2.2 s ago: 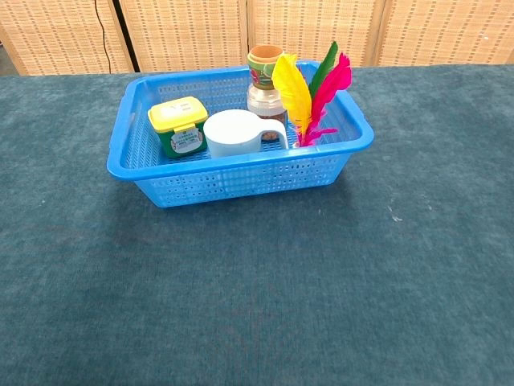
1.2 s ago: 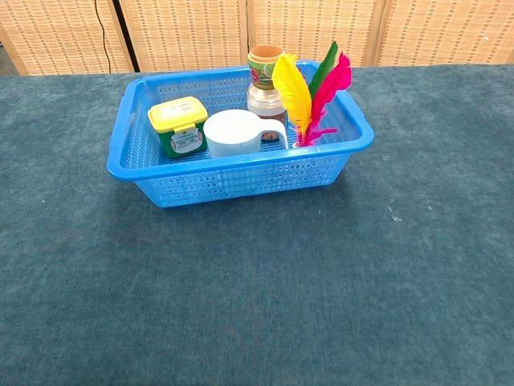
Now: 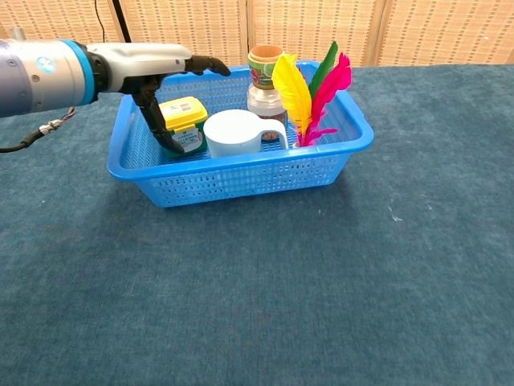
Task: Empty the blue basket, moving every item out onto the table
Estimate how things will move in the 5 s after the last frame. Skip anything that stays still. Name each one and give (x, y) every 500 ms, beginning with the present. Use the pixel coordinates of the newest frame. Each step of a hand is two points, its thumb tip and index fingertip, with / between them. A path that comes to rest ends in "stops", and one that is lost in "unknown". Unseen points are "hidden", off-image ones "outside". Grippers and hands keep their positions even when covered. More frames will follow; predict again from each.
pale blue plastic mug: (239, 145) (238, 145) (231, 120) (168, 71) (31, 34) (86, 93) (64, 105) (90, 93) (100, 92) stops
small gold-lidded jar with green label: (266, 68) (266, 68) (266, 68) (266, 68) (266, 68) (266, 68) (266, 68) (266, 68) (266, 68) (268, 64) (251, 42)
left robot hand: (183, 151)/(229, 74) (207, 159)/(255, 98) (210, 135)/(247, 82) (149, 84)/(174, 28) (6, 40)/(22, 0) (43, 97)/(46, 26) (79, 64)/(86, 0) (177, 70)/(201, 2) (230, 79)/(257, 12) (258, 76)/(283, 32) (251, 59)/(269, 29)

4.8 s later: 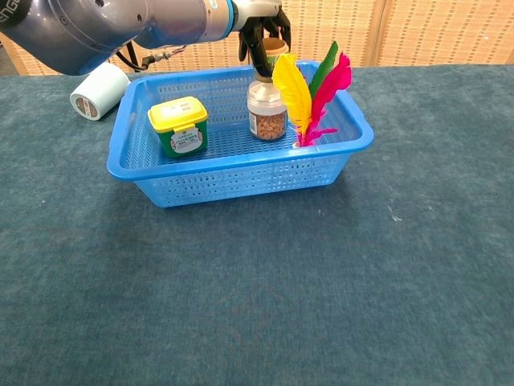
small gold-lidded jar with green label: (271, 60) (222, 17) (74, 71) (25, 120) (31, 138) stops
green tub with yellow lid: (179, 127) (179, 127) (179, 127) (179, 127) (179, 127) (179, 127) (179, 127) (188, 130) (189, 108) (143, 53) (25, 73)
left robot hand: (269, 75)/(288, 48) (225, 35)/(241, 0) (75, 84)/(89, 42) (45, 102)/(61, 34) (113, 109)/(136, 29) (159, 131)/(182, 61) (175, 150)/(196, 86) (187, 151)/(206, 101) (189, 128)/(205, 79) (141, 77)/(158, 14) (14, 95)/(33, 25)

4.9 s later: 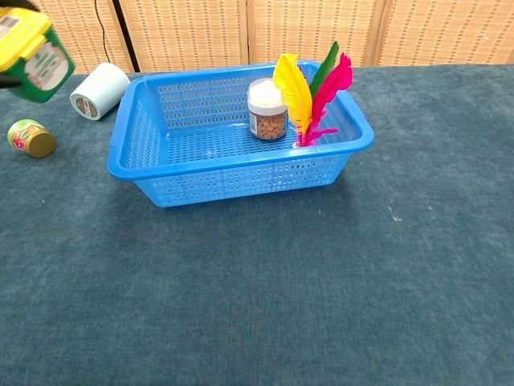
green tub with yellow lid: (28, 55) (12, 136) (1, 167) (1, 174) stops
colourful feather shuttlecock: (310, 101) (310, 101) (310, 101) (310, 101) (310, 101) (295, 106) (290, 105) (306, 82) (341, 34) (423, 19) (419, 70)
left robot hand: (19, 82)/(39, 10) (0, 133)/(16, 69) outside outside outside outside outside outside outside outside outside
right robot hand: outside outside outside (447, 37)/(430, 0) (367, 61)/(336, 0) (307, 107)/(271, 46) (293, 119)/(273, 83) (296, 75)/(299, 56) outside outside (439, 30)/(426, 0)

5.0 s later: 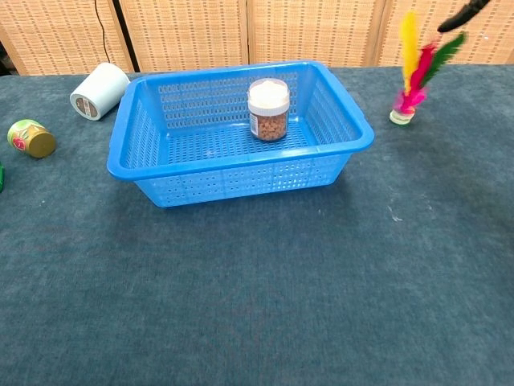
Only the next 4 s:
clear jar of brown pellets: (268, 110) (268, 110) (268, 110) (268, 110) (269, 110) (274, 119) (270, 80) (340, 21) (454, 67)
right robot hand: (439, 30)/(426, 0) (346, 32)/(321, 7) (287, 92)/(260, 43) (262, 122)/(234, 68) (268, 131)/(242, 82) (271, 138)/(254, 96) (267, 101)/(251, 56) (342, 29)/(323, 10) (452, 87)/(432, 49)

